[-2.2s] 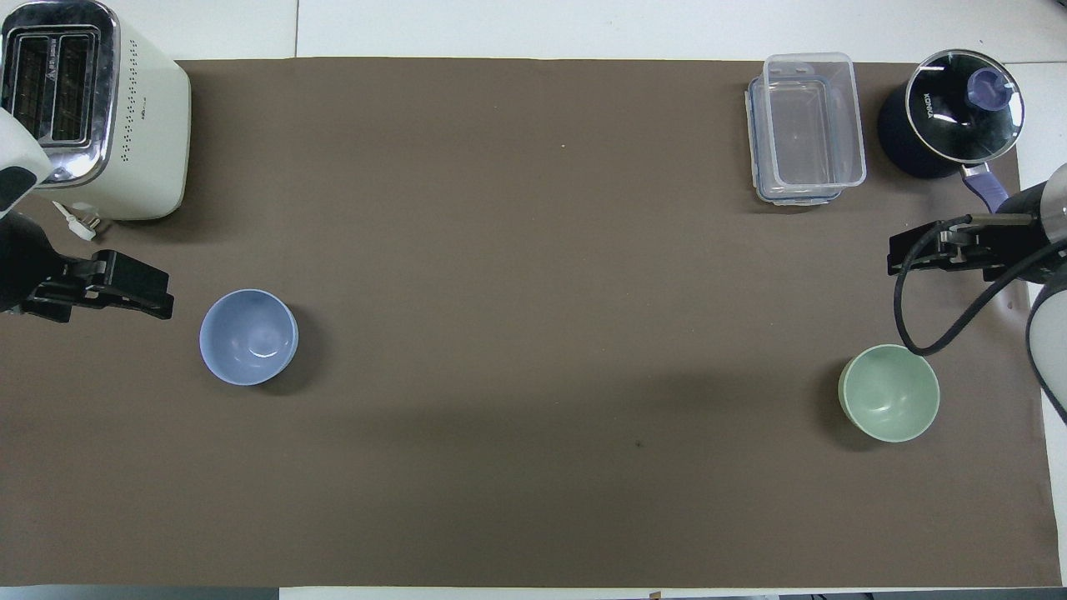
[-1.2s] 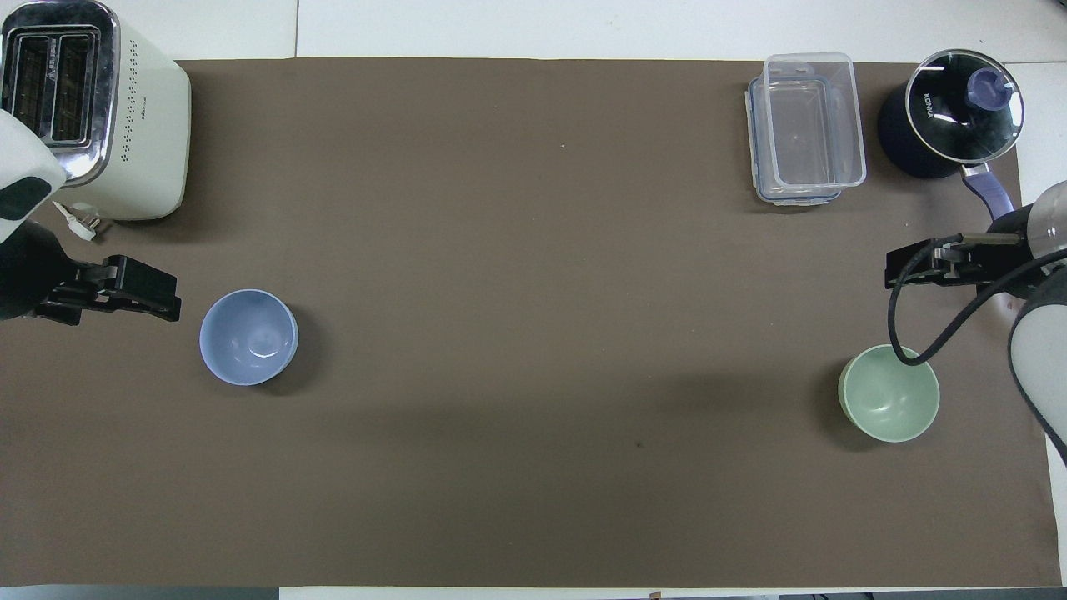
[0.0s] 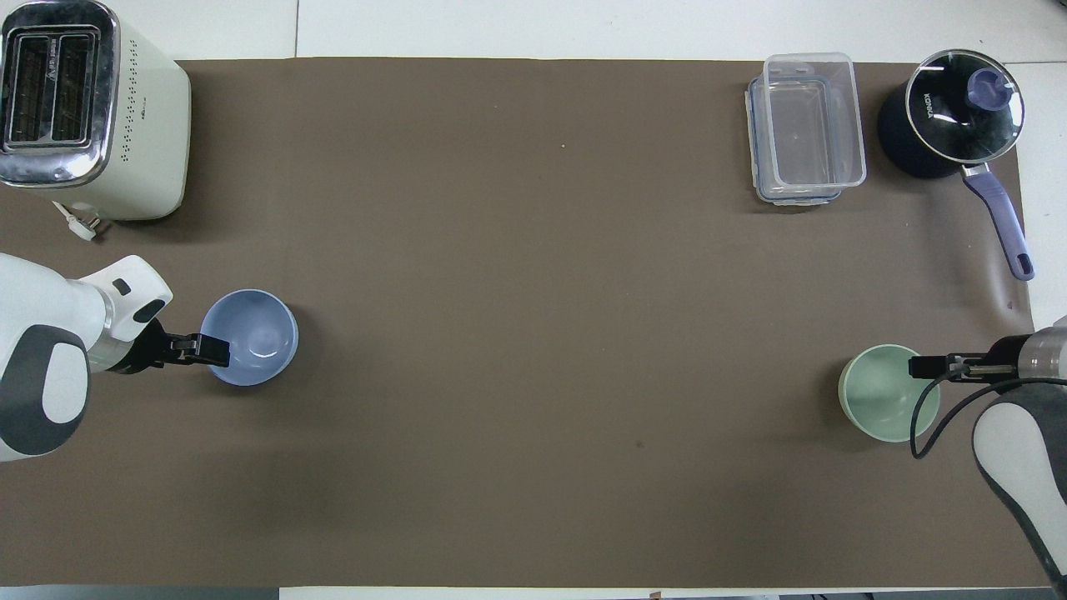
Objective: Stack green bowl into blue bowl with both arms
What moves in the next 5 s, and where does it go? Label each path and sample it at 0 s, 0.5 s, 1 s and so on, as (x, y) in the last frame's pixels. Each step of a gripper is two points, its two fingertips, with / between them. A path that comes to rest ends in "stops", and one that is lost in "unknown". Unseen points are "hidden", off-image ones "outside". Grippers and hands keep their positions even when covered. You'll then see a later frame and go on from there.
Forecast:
blue bowl: (248, 337) (249, 337) (254, 336) (262, 331) (441, 321) (521, 356) (532, 366) stops
green bowl: (889, 393) (889, 393) (888, 394) (886, 394) (912, 363) (879, 321) (814, 300) (713, 307) (609, 318) (557, 329) (539, 345)
robot's left gripper: (218, 357)/(157, 359) (234, 352)/(181, 351) (236, 347)/(210, 345) (218, 328)/(214, 327) (390, 322)/(386, 322) (487, 362)/(483, 363) (496, 367)/(486, 367) (478, 324)/(418, 335) (258, 257)/(182, 273) (137, 286)/(42, 293) (150, 279)/(58, 286)
robot's right gripper: (981, 366)/(914, 365) (962, 388)/(899, 386) (948, 391)/(905, 392) (927, 391)/(924, 391) (957, 360)/(953, 360) (941, 308)/(937, 309) (863, 296)/(859, 296) (773, 311)/(769, 310) (649, 328)/(646, 328) (597, 334)/(594, 334) (590, 349)/(587, 349)

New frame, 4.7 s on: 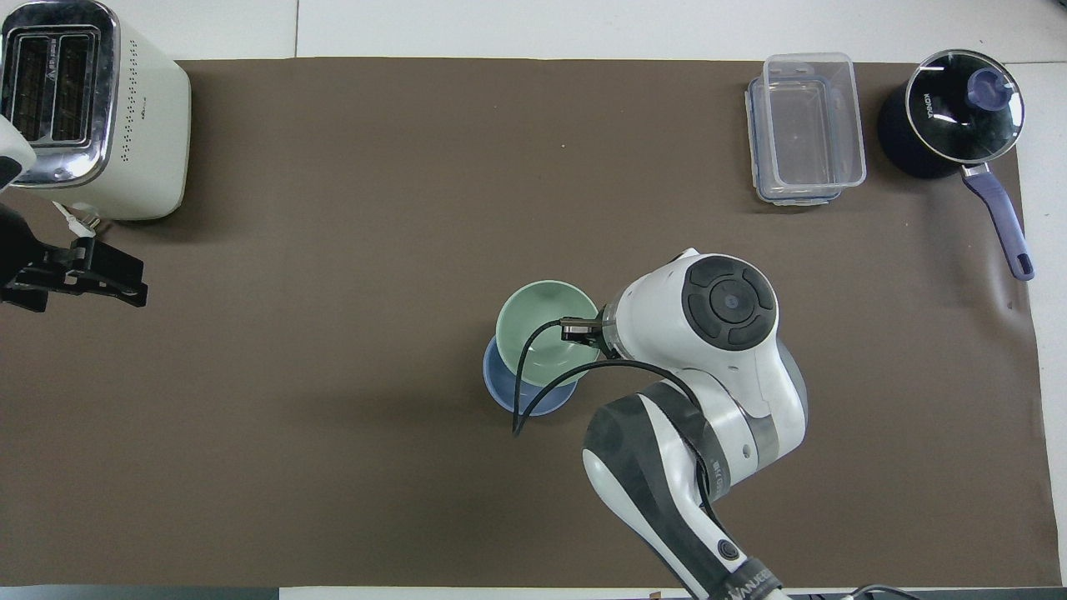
green bowl: (550, 333) (535, 350) (537, 355) (529, 367) stops
robot's left gripper: (133, 294)/(37, 301) (144, 276)/(51, 283) (123, 276)/(28, 284) stops
robot's right gripper: (597, 340)/(594, 339) (584, 354)/(581, 354) (585, 359)/(581, 358) (575, 369)/(572, 369) (588, 366)/(561, 365) (679, 343)/(612, 338) (783, 322)/(713, 318) (890, 303)/(818, 289) (945, 281)/(865, 264) (991, 258)/(901, 242) (993, 261)/(901, 246)

